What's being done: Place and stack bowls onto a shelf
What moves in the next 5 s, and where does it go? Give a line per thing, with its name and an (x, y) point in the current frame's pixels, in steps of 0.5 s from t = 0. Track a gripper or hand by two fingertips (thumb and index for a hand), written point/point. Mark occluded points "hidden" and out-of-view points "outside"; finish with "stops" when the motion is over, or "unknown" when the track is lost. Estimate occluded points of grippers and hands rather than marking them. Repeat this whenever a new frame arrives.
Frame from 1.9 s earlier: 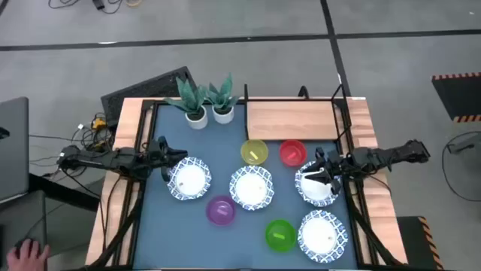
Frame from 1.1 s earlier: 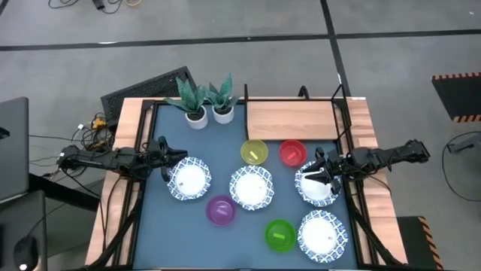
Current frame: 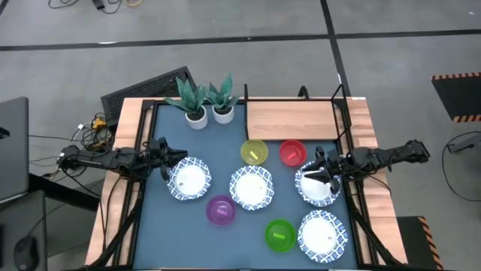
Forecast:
robot's right gripper: (304, 176)/(302, 171) (304, 174)/(302, 170) (304, 174)/(302, 170) (315, 158)/(311, 155) (331, 133)/(329, 127) (315, 158)/(318, 151) (318, 166)/(321, 156) (317, 168)/(321, 159) (316, 168)/(323, 161) (318, 168)/(326, 163) (322, 168)/(324, 167)

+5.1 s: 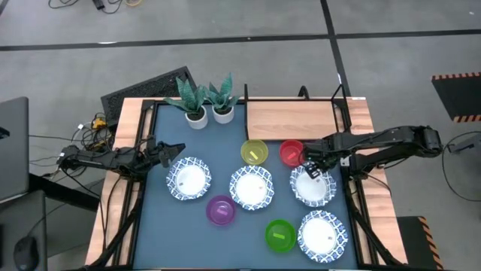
blue-and-white patterned bowl: (313, 185) (311, 187) (306, 177) (300, 135) (311, 118) (317, 118) (321, 118) stops
robot's right gripper: (323, 168)/(323, 168) (321, 169)/(321, 169) (316, 161)/(316, 161) (316, 117)/(316, 117) (331, 109)/(331, 109) (334, 111)/(336, 111) (328, 111)/(337, 111) (306, 150)/(313, 145) (315, 190)/(317, 180) (316, 213)/(316, 200) (314, 219)/(314, 206)

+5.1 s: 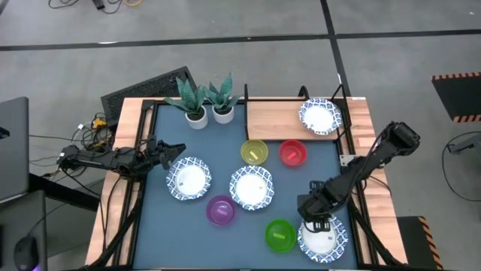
blue-and-white patterned bowl: (322, 236) (322, 236) (321, 230) (314, 220) (298, 175) (288, 126) (299, 93) (300, 86) (313, 93) (322, 103) (320, 109)
robot's right gripper: (316, 220)/(315, 207) (320, 220)/(319, 212) (322, 212)/(322, 212) (321, 204)/(321, 204) (302, 172)/(302, 172) (302, 122)/(302, 122) (316, 91)/(316, 91) (307, 70)/(307, 70) (304, 78)/(304, 78) (314, 93)/(314, 93) (311, 97)/(311, 97)

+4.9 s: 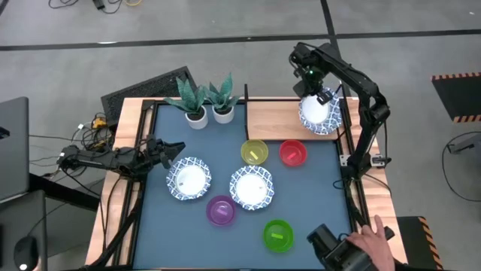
hand on the right: (352, 255)/(346, 237) (355, 252)/(349, 235) (358, 250)/(355, 232) (362, 249)/(362, 231) (362, 248)/(361, 228) (360, 246)/(353, 224) outside outside outside outside outside
robot's right gripper: (310, 97)/(310, 97) (312, 100)/(312, 100) (313, 101)/(313, 101) (317, 101)/(317, 101) (317, 100)/(316, 98) (309, 90)/(309, 83) (273, 93)/(277, 87) (223, 129)/(227, 122) (211, 159)/(214, 152) (210, 173)/(214, 163) (203, 170)/(208, 160)

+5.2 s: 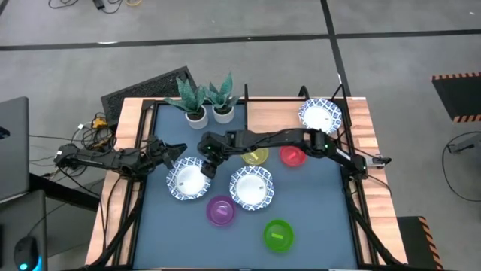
blue-and-white patterned bowl: (189, 178) (190, 177) (194, 178) (195, 172) (212, 163) (241, 140) (280, 103) (302, 89) (309, 86) (309, 89) (309, 93)
robot's left gripper: (185, 145)/(186, 146) (185, 145)/(186, 146) (185, 145)/(186, 146) (185, 145)/(186, 146) (182, 139)/(183, 140) (180, 137)/(181, 138) stops
robot's right gripper: (201, 169)/(206, 160) (203, 172)/(207, 163) (207, 171)/(208, 167) (210, 167)/(210, 167) (223, 151)/(223, 150) (254, 126)/(254, 126) (302, 86)/(303, 86) (316, 79)/(316, 79) (323, 77)/(323, 77) (325, 93)/(325, 93) (326, 94)/(326, 94)

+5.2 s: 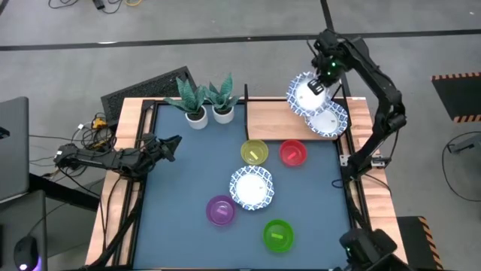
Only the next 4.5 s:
blue-and-white patterned bowl: (309, 94) (316, 83) (321, 83) (320, 83) (307, 85) (290, 95) (290, 98) (316, 101) (313, 99) (316, 93)
robot's right gripper: (323, 86)/(323, 86) (323, 65)/(323, 65) (332, 69)/(332, 69) (328, 77)/(328, 77) (318, 81)/(318, 81) (306, 90)/(306, 90) (307, 95)/(307, 95) (333, 105)/(334, 105) (328, 104)/(328, 104) (334, 101)/(334, 101)

